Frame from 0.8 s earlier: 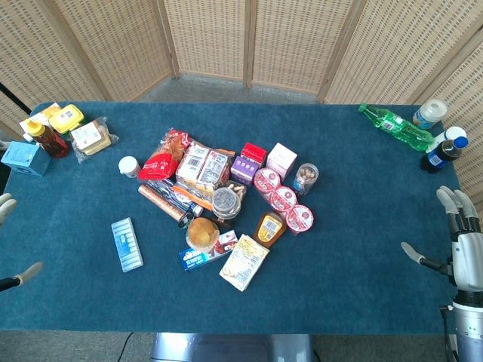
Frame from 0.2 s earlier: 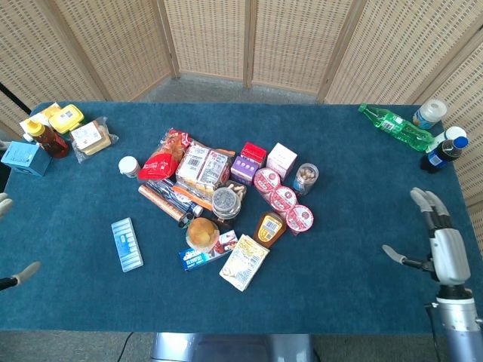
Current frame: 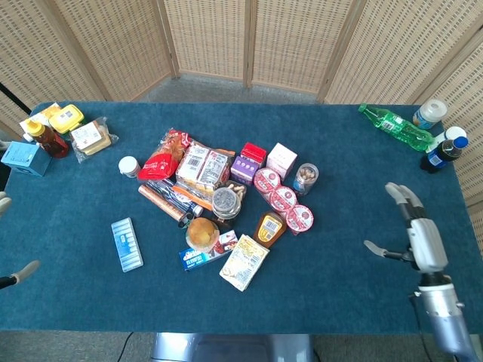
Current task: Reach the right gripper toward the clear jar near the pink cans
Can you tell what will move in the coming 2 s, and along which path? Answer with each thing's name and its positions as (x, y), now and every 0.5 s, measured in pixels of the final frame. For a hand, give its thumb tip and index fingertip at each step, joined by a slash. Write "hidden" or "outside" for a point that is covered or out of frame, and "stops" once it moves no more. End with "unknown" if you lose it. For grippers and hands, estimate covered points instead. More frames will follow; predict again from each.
left robot hand: (38, 262)/(11, 199) (37, 259)/(11, 197) (35, 256)/(7, 194) (34, 251)/(7, 190) (35, 251)/(9, 189)
right robot hand: (365, 241)/(386, 186) (316, 222)/(329, 168) (309, 204)/(323, 155) (302, 194)/(317, 148) (302, 187)/(313, 161)

